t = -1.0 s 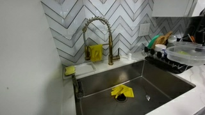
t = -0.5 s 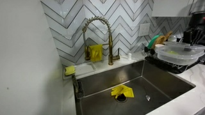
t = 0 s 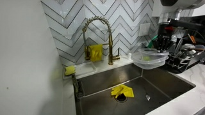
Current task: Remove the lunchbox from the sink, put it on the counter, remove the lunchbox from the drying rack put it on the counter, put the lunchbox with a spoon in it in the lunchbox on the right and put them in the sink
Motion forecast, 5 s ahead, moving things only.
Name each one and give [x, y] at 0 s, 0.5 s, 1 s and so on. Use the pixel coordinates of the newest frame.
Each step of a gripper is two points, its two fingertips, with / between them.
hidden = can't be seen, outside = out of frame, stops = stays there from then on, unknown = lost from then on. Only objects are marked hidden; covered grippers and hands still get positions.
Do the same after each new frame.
large clear plastic lunchbox: [149, 61] [145, 64] [141, 71] [136, 80] [136, 83] [136, 86] [131, 86] [129, 88] [126, 89] stops
small clear plastic lunchbox: [153, 56] [149, 59] [145, 66] [138, 76] [138, 79] [138, 82] [134, 83] [132, 85] [128, 87] [129, 88] [129, 88]
green spoon: [147, 59] [143, 62] [140, 69] [135, 80] [135, 82] [135, 83] [131, 83] [129, 85] [126, 87] [127, 88] [127, 89]
gripper: [160, 57]/[159, 57] [156, 59]/[155, 59] [152, 68]/[151, 68] [145, 77]/[144, 77] [144, 80]/[144, 80] [144, 81]/[143, 81] [139, 81]/[138, 82] [137, 84]/[136, 84] [134, 85]/[133, 85] [138, 81]/[131, 82] [142, 69]/[133, 72]

